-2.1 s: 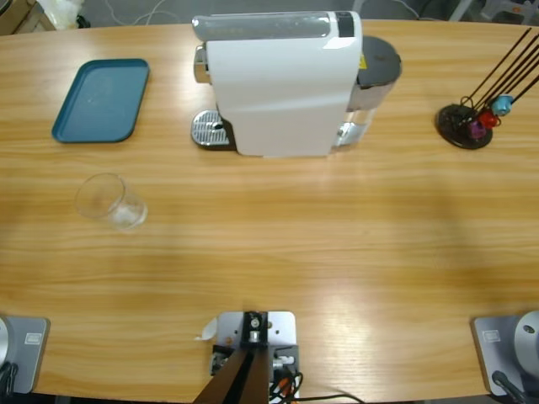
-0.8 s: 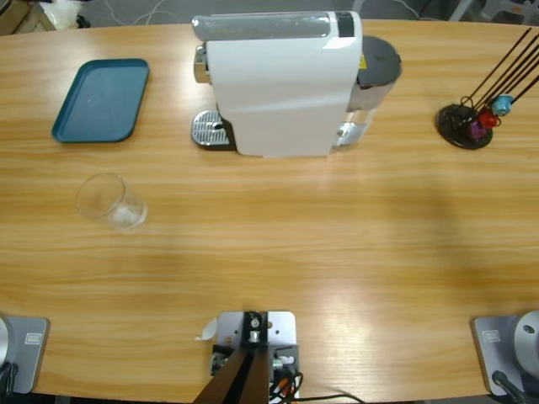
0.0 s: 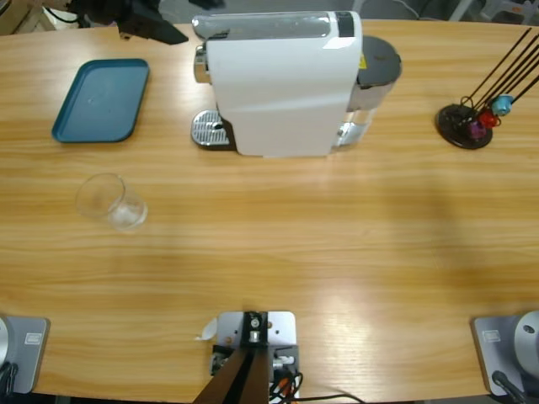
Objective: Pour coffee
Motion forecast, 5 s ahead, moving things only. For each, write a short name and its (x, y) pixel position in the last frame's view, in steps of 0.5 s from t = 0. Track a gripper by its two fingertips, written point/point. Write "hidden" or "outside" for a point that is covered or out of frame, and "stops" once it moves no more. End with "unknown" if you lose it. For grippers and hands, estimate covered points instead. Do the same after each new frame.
silver coffee machine lever: (261, 26) (261, 26) (261, 26) (304, 12) (325, 8) stops
robot's left gripper: (177, 24)/outside (189, 7)/(189, 7) (185, 9)/(185, 9) outside outside (41, 73)/(79, 130) (31, 90)/(67, 148) (30, 65)/(69, 122) (36, 68)/(75, 123) (40, 70)/(78, 125) (43, 72)/(81, 126)
robot's right gripper: outside outside outside outside outside outside (494, 110)/(532, 106) (494, 113)/(515, 112) (498, 118)/(510, 118) (501, 112)/(507, 112) (505, 112)/(505, 112)

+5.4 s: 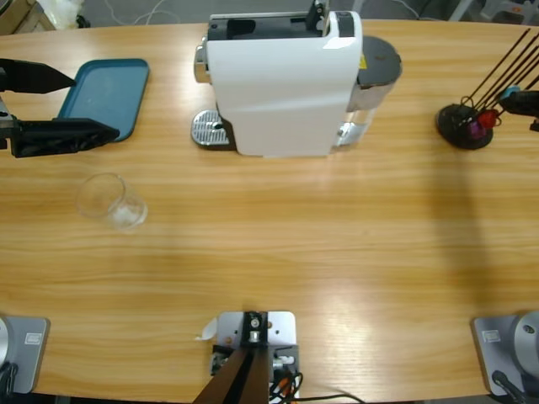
blue coffee capsule: (510, 96) hidden hidden hidden (217, 5) (227, 15) hidden hidden hidden hidden hidden
robot's left gripper: (43, 71)/(82, 124) (45, 69)/(84, 121) (46, 71)/(85, 123) (2, 82)/(38, 141) outside/(9, 160) outside/(2, 156) outside/(6, 161) outside/(8, 165) outside/(8, 164) outside outside
robot's right gripper: (516, 104)/(516, 104) outside outside outside outside outside (248, 39)/outside (247, 34)/outside outside outside outside

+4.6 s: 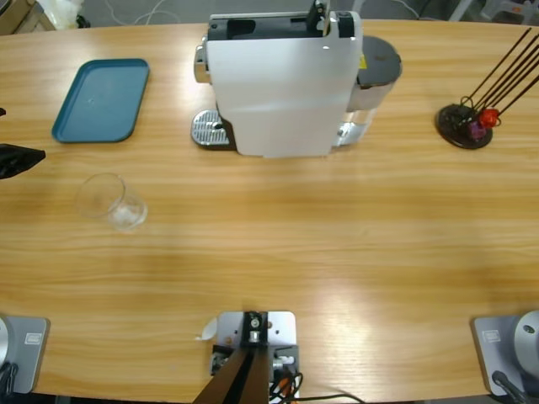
silver coffee machine lever: (325, 8) (315, 7) (305, 6) (280, 11) (260, 20) (260, 25) stops
robot's left gripper: outside outside outside/(1, 161) outside outside outside outside (4, 193)/(51, 207) (55, 198)/(102, 212) (85, 199)/(126, 210) (105, 209)/(111, 211)
robot's right gripper: outside outside outside outside (220, 15)/(220, 15) (193, 21)/(259, 37) outside (306, 158)/(365, 105) (330, 164)/(388, 120) (333, 172)/(389, 129) (333, 176)/(389, 133)

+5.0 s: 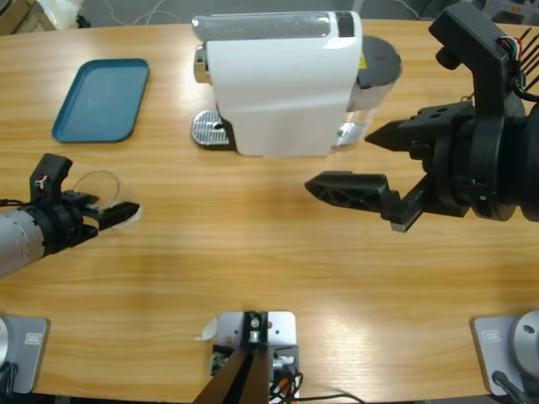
clear glass cup: (107, 199) (110, 176) (138, 104) (171, 106) (194, 109) (200, 112) stops
robot's left gripper: (105, 209)/(111, 211) (105, 182)/(109, 186) (132, 104)/(136, 109) (177, 112)/(179, 117) (197, 109)/(200, 115) (194, 95)/(211, 130) (142, 86)/(163, 124) (82, 109)/(115, 147) (85, 113)/(118, 153) stops
robot's right gripper: (333, 176)/(389, 133) (326, 179)/(381, 138) (372, 172)/(425, 125) (391, 171)/(443, 125) (394, 167)/(446, 123) (393, 167)/(446, 123) (426, 100)/(454, 80) outside outside (354, 0)/(354, 0) (356, 4)/(356, 4)

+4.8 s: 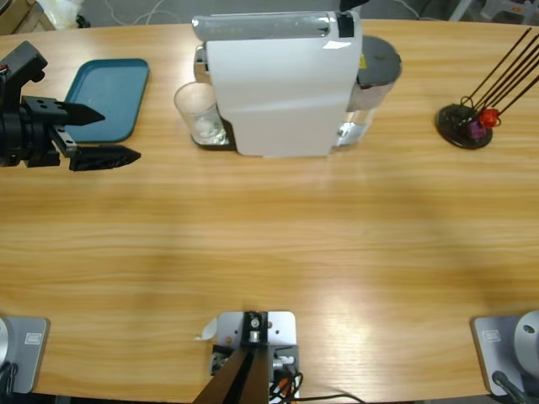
robot's left gripper: (84, 112)/(117, 152) (84, 112)/(117, 151) (84, 110)/(118, 150) (84, 110)/(118, 150) (80, 106)/(115, 146) (59, 88)/(95, 132) (61, 80)/(98, 123) (81, 72)/(116, 114) (72, 80)/(106, 125) (72, 86)/(105, 131) (72, 87)/(106, 131)
robot's right gripper: (355, 2)/(355, 2) (357, 8)/(357, 8) outside (325, 2)/outside (354, 2)/outside (474, 101)/(519, 67) (476, 211)/(504, 158) (446, 199)/(475, 136) (442, 153)/(478, 102) (449, 137)/(489, 98) (449, 136)/(490, 98)

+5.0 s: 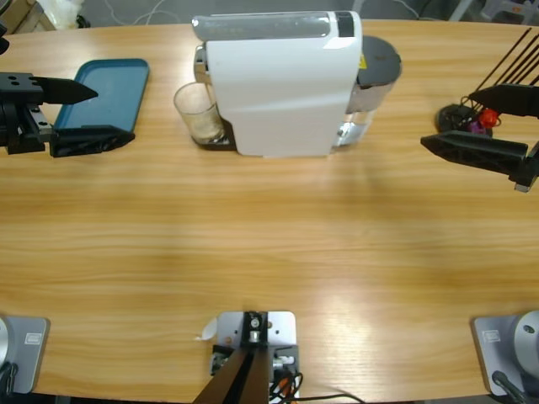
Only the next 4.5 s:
robot's left gripper: (72, 87)/(106, 131) (72, 87)/(106, 131) (74, 95)/(107, 139) (75, 97)/(107, 142) (75, 97)/(107, 142) (82, 97)/(115, 140) (114, 104)/(146, 142) (142, 78)/(169, 120) (171, 73)/(194, 110) (177, 79)/(200, 113)

